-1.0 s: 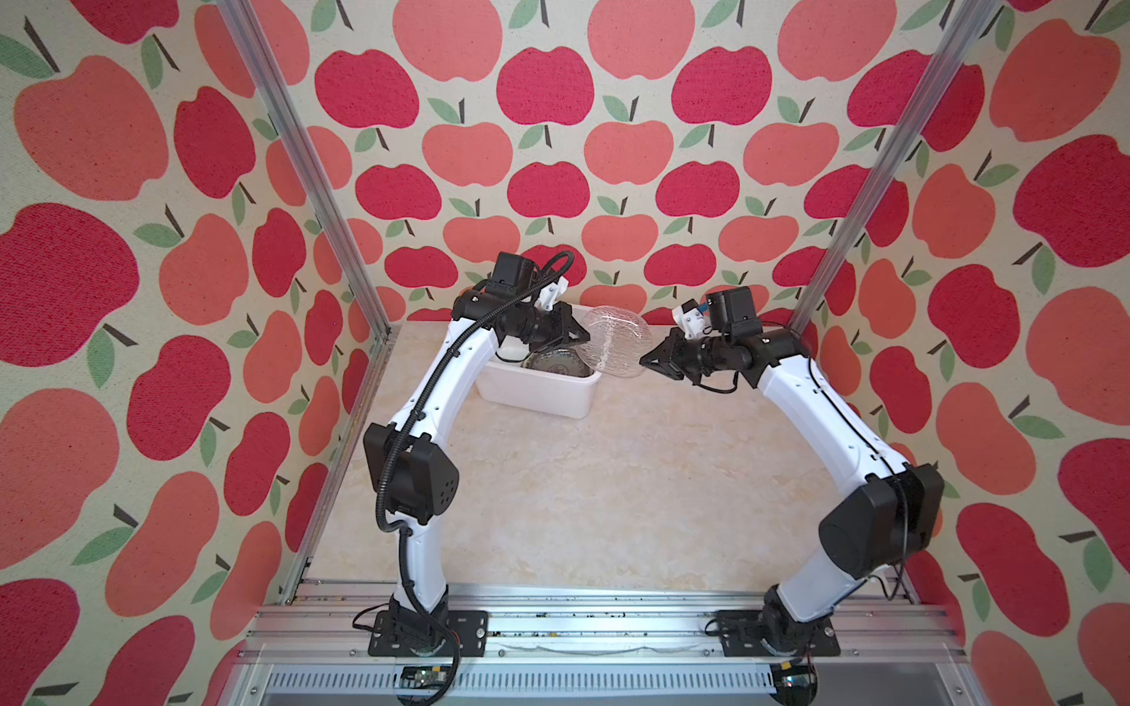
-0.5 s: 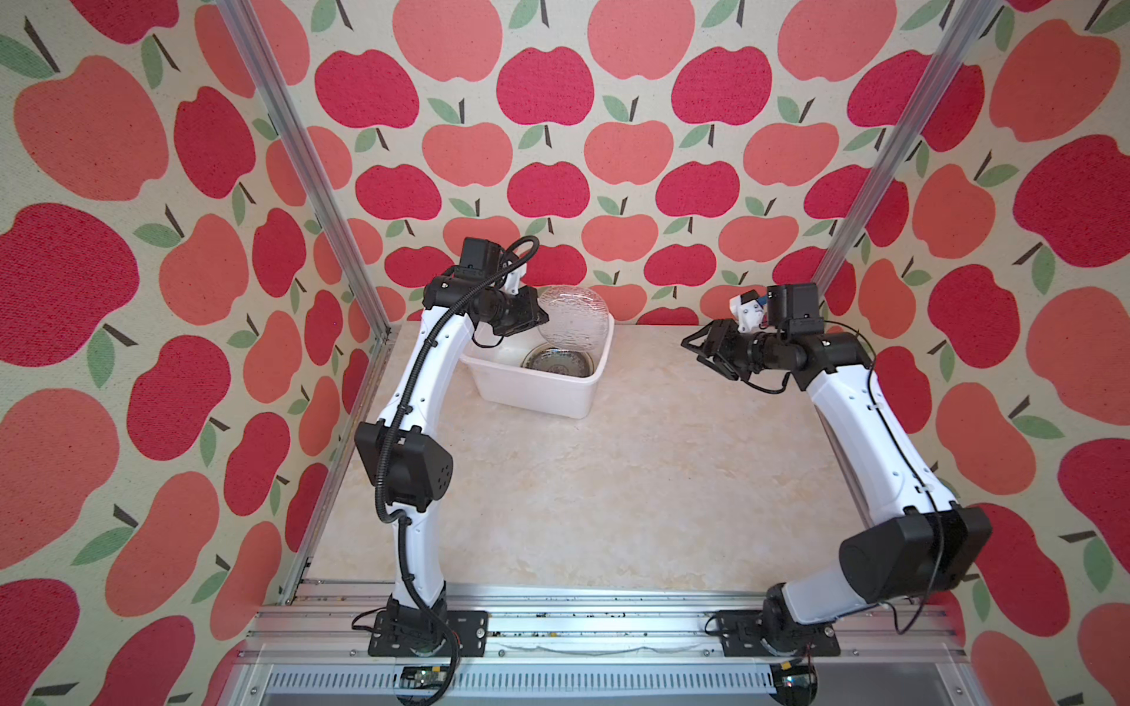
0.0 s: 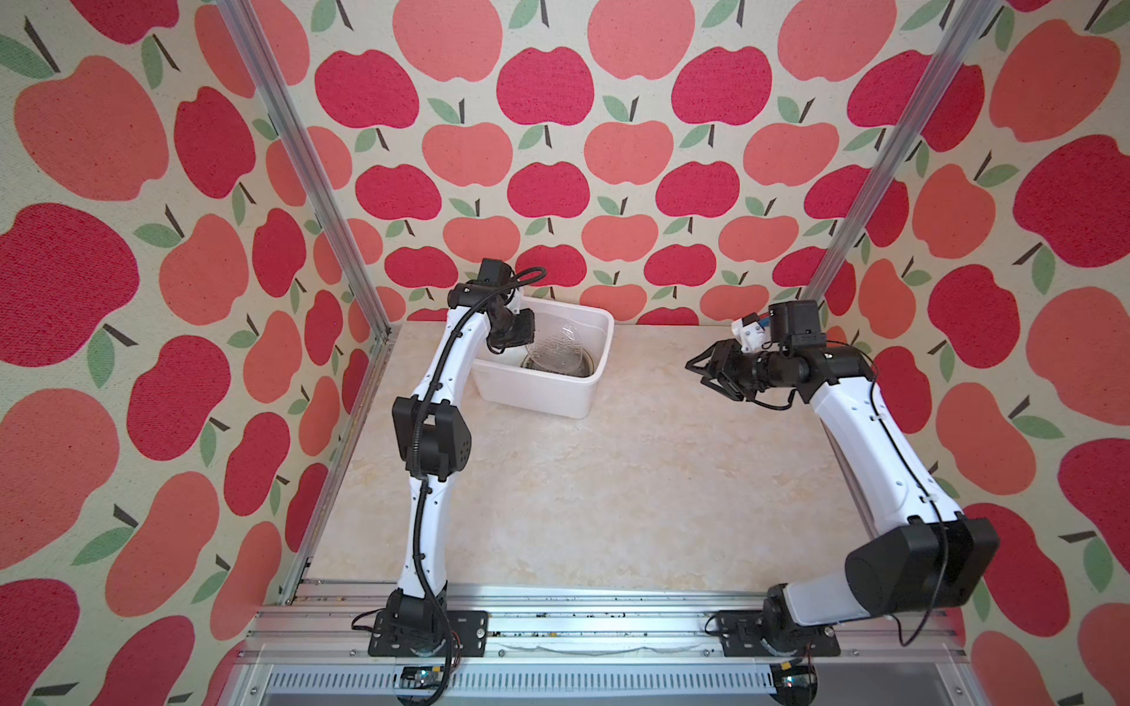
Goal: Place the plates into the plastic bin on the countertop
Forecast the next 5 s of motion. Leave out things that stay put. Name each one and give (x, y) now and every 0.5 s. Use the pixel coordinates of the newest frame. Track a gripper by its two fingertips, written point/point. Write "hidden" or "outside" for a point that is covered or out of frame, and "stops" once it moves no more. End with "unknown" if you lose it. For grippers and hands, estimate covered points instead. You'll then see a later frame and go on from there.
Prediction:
left gripper: (530, 341)/(531, 335) (532, 345)/(534, 340) (535, 351)/(537, 345) (540, 353)/(544, 341) (543, 330)/(546, 317) (497, 343)/(500, 329) (452, 424)/(449, 406) (450, 464)/(440, 443) (458, 456)/(450, 434) (467, 452)/(461, 429) (464, 450)/(459, 427)
right gripper: (685, 365)/(703, 381) (683, 367)/(699, 383) (682, 367)/(697, 383) (682, 367)/(696, 383) (695, 353)/(709, 368) (724, 361)/(733, 380) (737, 406)/(739, 430) (728, 429)/(728, 453) (719, 428)/(719, 452) stops

